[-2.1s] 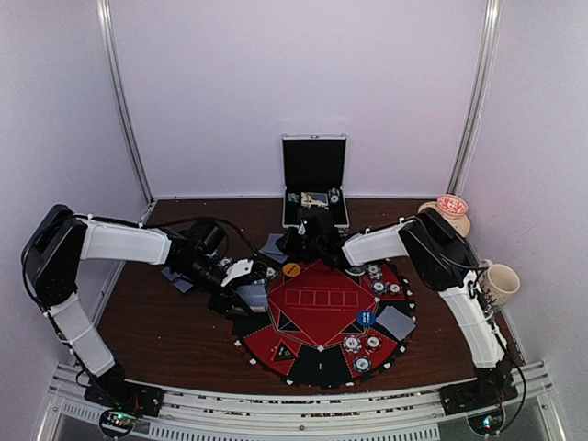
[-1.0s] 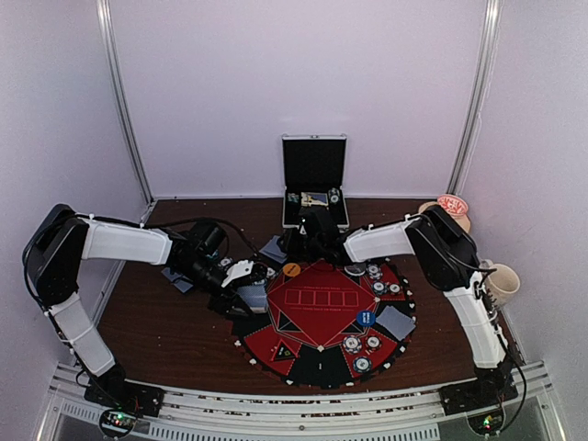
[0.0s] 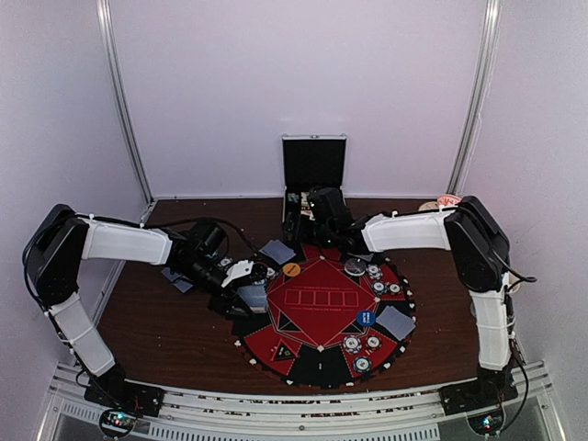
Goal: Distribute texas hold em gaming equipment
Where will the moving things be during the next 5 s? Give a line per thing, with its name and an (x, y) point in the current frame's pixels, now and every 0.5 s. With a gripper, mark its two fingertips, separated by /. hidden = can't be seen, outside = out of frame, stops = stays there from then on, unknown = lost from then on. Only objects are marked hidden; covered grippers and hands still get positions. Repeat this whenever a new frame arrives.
blue-backed playing card: (252, 295) (252, 295) (252, 295) (252, 295) (252, 295) (255, 293) (272, 288) (305, 273) (348, 247) (359, 239) (358, 245)
robot's right gripper: (283, 226)/(311, 232) (272, 277)/(298, 278) (253, 292)/(274, 293) (248, 291)/(265, 293) (252, 295)/(264, 295) (259, 292)/(267, 292) (269, 289)/(269, 289) (321, 260)/(321, 260) (360, 238)/(360, 238) stops

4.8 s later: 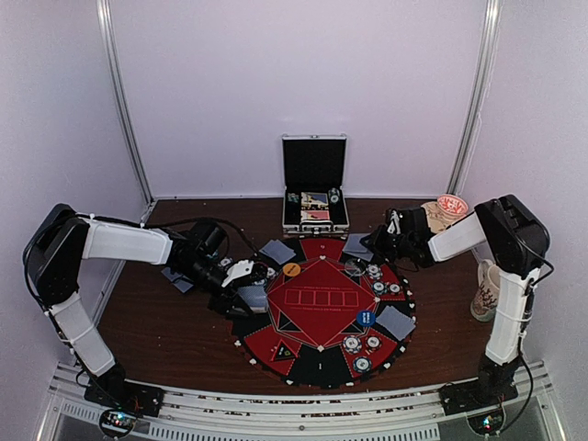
robot's right gripper: (362, 241)/(362, 241) (363, 243)/(364, 244) (363, 245)/(369, 250) (368, 238)/(379, 245) (348, 226)/(365, 234) (276, 278)/(293, 279) (256, 284)/(272, 286) (256, 286)/(274, 287) (246, 294)/(264, 295) (254, 294)/(269, 293) (266, 292)/(271, 292)

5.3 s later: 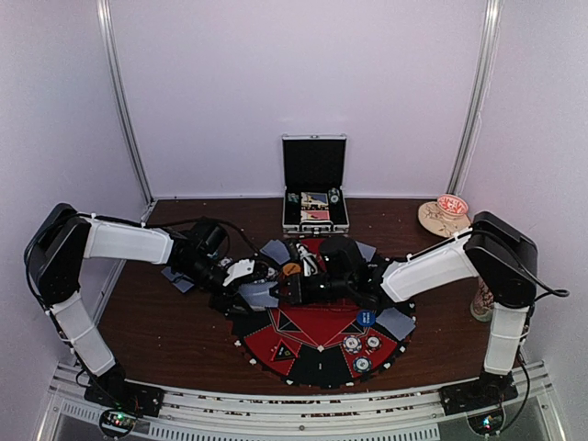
blue-backed diamonds playing card: (262, 294) (273, 288) (297, 269) hidden hidden hidden hidden (274, 304) hidden (274, 306) (274, 306)
blue-backed playing card: (252, 293) (252, 293) (240, 276) (232, 265) stops
deck of blue-backed cards: (252, 296) (252, 295) (240, 278) (232, 266) stops
robot's left gripper: (255, 301)/(253, 314) (254, 299)/(252, 313) (235, 276)/(237, 288) (233, 272)/(235, 283) stops
robot's right gripper: (272, 292)/(272, 292) (283, 283)/(283, 283) (309, 260)/(309, 260) (303, 277)/(303, 277) (288, 299)/(288, 299) (277, 306)/(277, 306) (269, 311)/(270, 309) (265, 320)/(271, 310) (260, 316)/(270, 301) (280, 280)/(303, 263) (277, 284)/(308, 269)

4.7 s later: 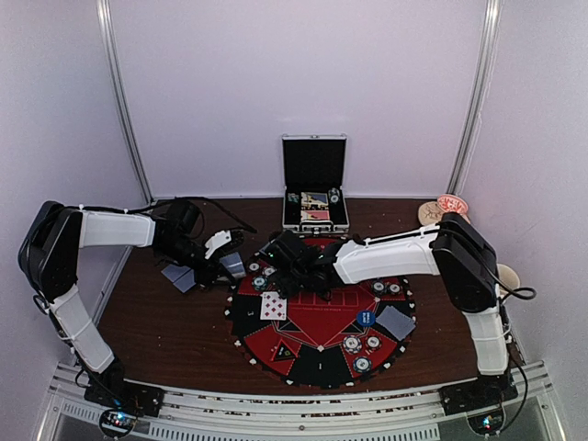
blue-backed playing card: (232, 265) (234, 266) (236, 273) (238, 279) (239, 280) (247, 276) (268, 267) (291, 258) (293, 263) (284, 271) (277, 278)
deck of blue-backed cards: (232, 266) (234, 267) (236, 275) (238, 281) stops
robot's left gripper: (233, 272)/(235, 283) (235, 273)/(237, 284) (241, 280)/(241, 293) (244, 284)/(242, 299) (244, 286)/(242, 300) (243, 284)/(242, 298) (244, 286)/(242, 300) stops
robot's right gripper: (280, 279)/(310, 259) (265, 273)/(297, 264) (247, 276)/(272, 276) (237, 278)/(260, 280) (240, 279)/(254, 280) (248, 278)/(256, 279) (260, 276)/(260, 276) (301, 252)/(301, 252) (297, 268)/(297, 268) (287, 269)/(287, 269) (280, 277)/(280, 277)

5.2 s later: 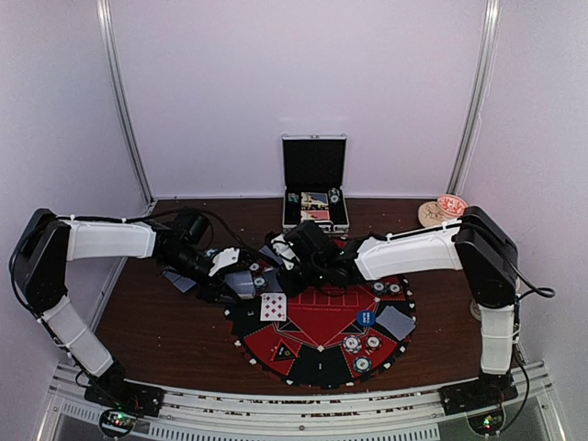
blue-backed diamonds playing card: (274, 307) (270, 316) (266, 327) (266, 328) (266, 328) (266, 328) (266, 328) (266, 328) hidden hidden hidden
blue-backed playing card: (274, 281) (273, 283) (271, 286) hidden hidden hidden (301, 303) stops
robot's right gripper: (279, 278)/(279, 278) (276, 282)/(276, 282) (275, 285)/(275, 285) (281, 284)/(281, 284) (309, 279)/(309, 279) (299, 307)/(300, 306) (294, 318)/(300, 306) (284, 329)/(297, 300) (258, 338)/(274, 302) (251, 333)/(269, 299) (255, 323)/(274, 291)

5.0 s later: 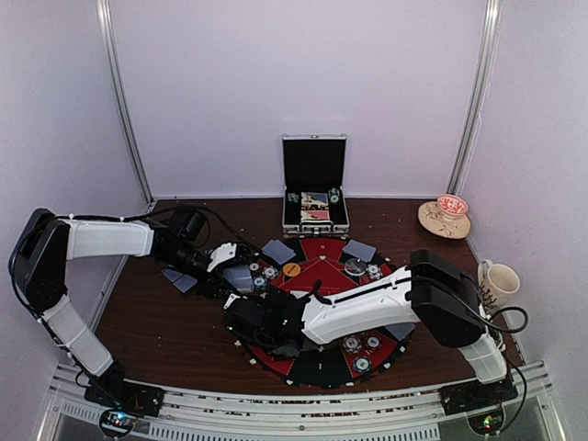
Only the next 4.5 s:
robot's right gripper: (255, 322)/(274, 290) (260, 314)/(279, 283) (266, 313)/(285, 281) (256, 317)/(273, 281) (260, 334)/(272, 296) (264, 340)/(274, 302) (265, 334)/(275, 298) (267, 323)/(278, 288) (268, 322)/(280, 287) (272, 324)/(284, 288)

